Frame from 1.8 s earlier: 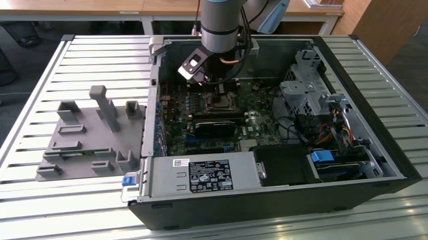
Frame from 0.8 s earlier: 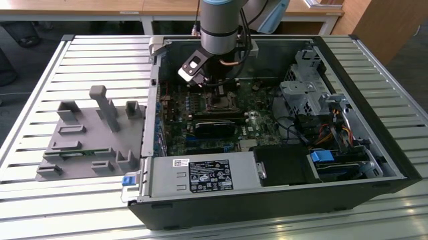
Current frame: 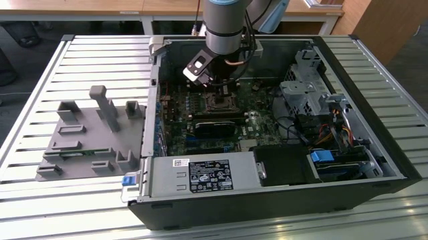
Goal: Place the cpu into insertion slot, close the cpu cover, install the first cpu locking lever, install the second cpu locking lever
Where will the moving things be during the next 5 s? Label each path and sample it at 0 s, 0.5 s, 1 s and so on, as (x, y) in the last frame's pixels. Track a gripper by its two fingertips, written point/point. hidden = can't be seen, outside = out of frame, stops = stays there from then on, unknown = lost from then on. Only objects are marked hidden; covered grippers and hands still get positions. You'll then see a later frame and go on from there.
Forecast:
gripper: (223, 111)/(223, 111) (223, 109)/(223, 109) (223, 108)/(223, 107) (224, 108)/(224, 107) (225, 108)/(225, 107) (225, 107)/(225, 107) (225, 107)/(225, 107) (225, 105)/(225, 105) (225, 102)/(225, 102) (226, 98)/(226, 98) (226, 96)/(226, 96)

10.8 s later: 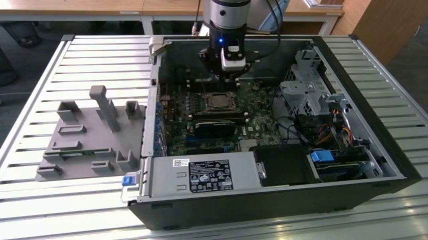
gripper: (225, 97)/(224, 97) (224, 97)/(224, 97) (224, 97)/(224, 97) (224, 97)/(224, 97) (224, 97)/(224, 97) (224, 97)/(224, 97) (224, 97)/(224, 97) (220, 97)/(219, 97) (215, 98)/(215, 98) (210, 98)/(210, 98) (206, 98)/(206, 98)

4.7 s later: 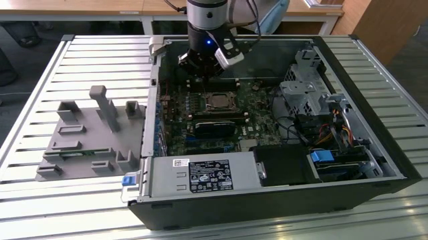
gripper: (208, 98)/(208, 98) (205, 98)/(205, 98) (201, 97)/(201, 97) (199, 97)/(199, 97) (198, 95)/(198, 95) (198, 93)/(198, 93) (198, 92)/(198, 92) (199, 92)/(199, 92) (201, 91)/(201, 91) (203, 91)/(203, 91) (206, 91)/(205, 91)

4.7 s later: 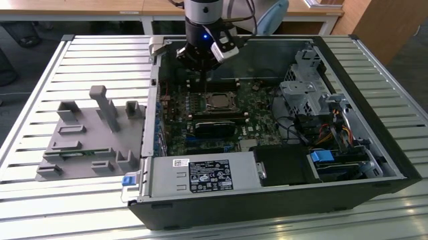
metal cpu locking lever: (206, 85) (211, 86) (214, 87) stops
gripper: (204, 91)/(204, 91) (207, 91)/(207, 91) (211, 91)/(210, 91) (211, 90)/(211, 90) (212, 91)/(212, 91) (215, 92)/(215, 92) (217, 92)/(217, 92) (218, 93)/(217, 93) stops

